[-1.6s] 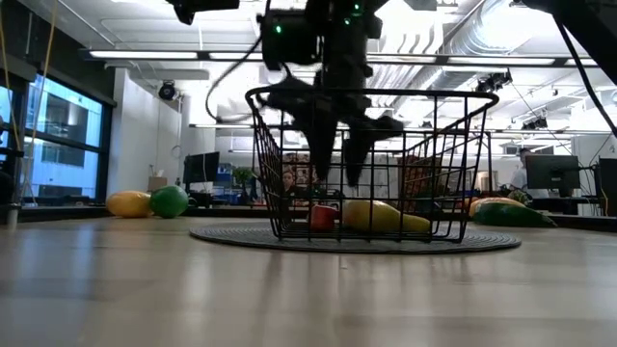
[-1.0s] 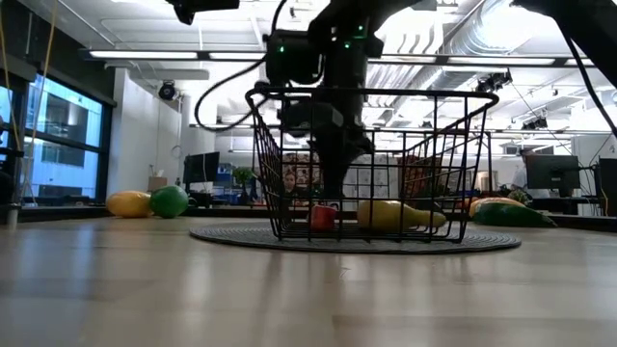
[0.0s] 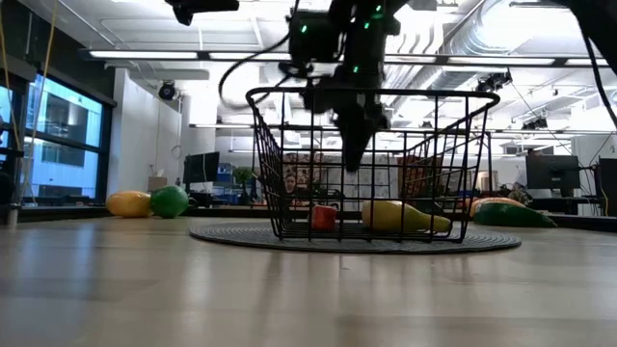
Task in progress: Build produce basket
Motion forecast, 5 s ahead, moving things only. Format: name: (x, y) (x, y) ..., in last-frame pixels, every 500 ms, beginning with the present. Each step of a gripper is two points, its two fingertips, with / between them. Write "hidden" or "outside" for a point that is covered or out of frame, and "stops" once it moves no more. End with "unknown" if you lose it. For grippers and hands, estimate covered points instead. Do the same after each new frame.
robot's left gripper: (239, 7)/(239, 7) outside outside outside outside outside outside outside outside outside outside
robot's right gripper: (354, 164)/(354, 164) (395, 106)/(395, 106) (404, 21)/(404, 21) outside outside outside outside outside (427, 51)/(431, 56) (477, 146)/(498, 140) (488, 198)/(506, 186)

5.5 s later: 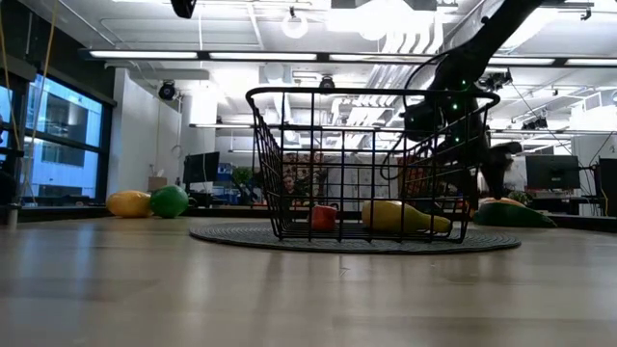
dark green pepper: (512, 215) (512, 215) (512, 215) (514, 215) (516, 215) (516, 209) (487, 166) (430, 83) (373, 1) hidden hidden
robot's right gripper: (475, 207)/(496, 198) (473, 214)/(494, 205) (478, 212)/(494, 205) (483, 211)/(494, 206) (486, 210)/(493, 207) (491, 205)/(498, 201) (460, 146)/(468, 147) (414, 7)/(416, 16) outside outside outside

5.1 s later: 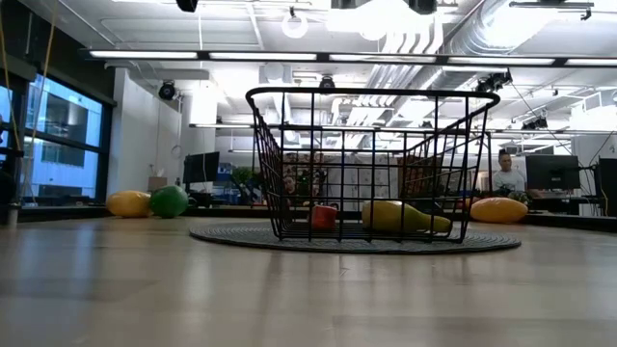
black wire basket: (372, 165) (372, 165) (382, 165) (406, 165) (420, 165) (423, 165) stops
round gray placemat: (355, 236) (355, 236) (362, 236) (380, 236) (392, 236) (395, 236) stops
small red pepper: (323, 218) (323, 218) (328, 218) (341, 218) (349, 218) (347, 218) (341, 218) stops
yellow squash: (403, 217) (403, 217) (410, 217) (428, 217) (441, 217) (446, 217) (452, 217) stops
dark green pepper: hidden hidden (351, 159) (363, 193) (377, 201) (383, 208) (383, 214) stops
robot's right gripper: outside (354, 69)/(361, 81) (341, 138)/(350, 147) (358, 165)/(369, 172) (359, 176)/(369, 182) (356, 175)/(375, 186) (351, 142)/(371, 158) (367, 76)/(378, 93) (427, 56)/(432, 75) outside/(400, 2) outside/(399, 7)

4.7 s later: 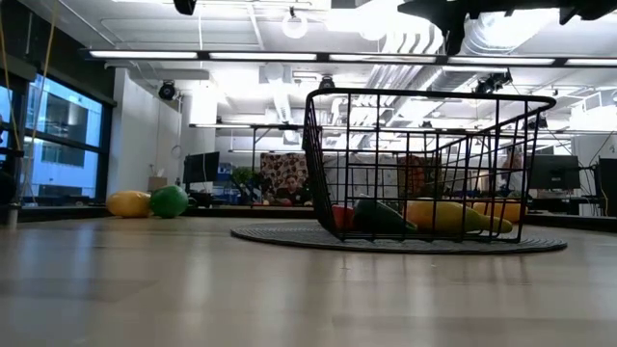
robot's left gripper: outside outside (203, 6)/outside outside outside outside outside outside outside outside (159, 51)/(165, 28)
robot's right gripper: outside/(399, 6) outside/(399, 7) outside/(399, 7) outside/(399, 9) outside/(399, 16) outside/(399, 19) outside/(399, 21) (400, 1)/(400, 23) stops

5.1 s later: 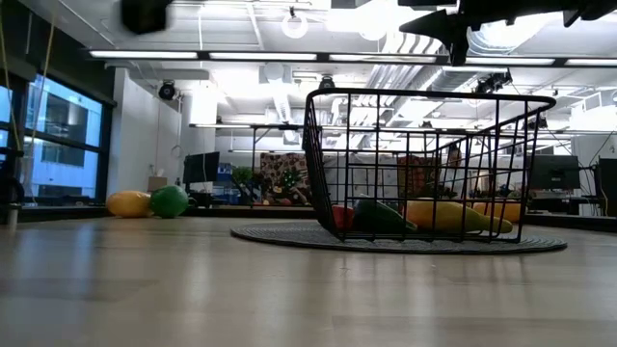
green cucumber: hidden hidden (281, 10) (287, 11) (302, 3) (352, 66) (350, 113) (348, 160) (348, 161) (362, 204) (373, 208)
robot's left gripper: outside outside outside outside outside (358, 62)/(369, 49) (364, 149)/(377, 138) (354, 155)/(368, 146) (354, 155)/(368, 146) (351, 156)/(370, 144) (360, 109)/(374, 92)
robot's right gripper: (400, 5)/(400, 26) outside outside outside outside outside stops

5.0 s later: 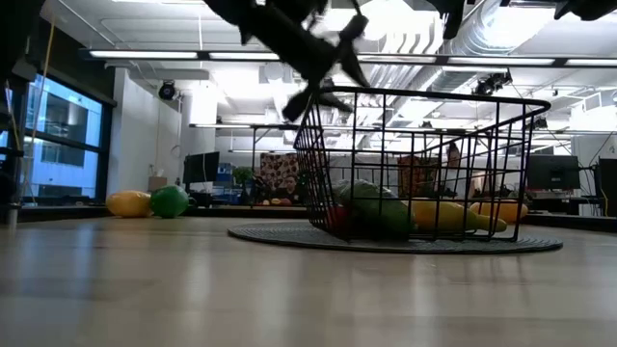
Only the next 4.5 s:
robot's left gripper: (360, 109)/(374, 92) outside outside outside outside outside outside outside outside outside
robot's right gripper: outside outside outside outside outside (399, 13)/(403, 33) (448, 100)/(468, 106) (460, 164)/(486, 163) (466, 187)/(492, 179) (476, 201)/(500, 191)

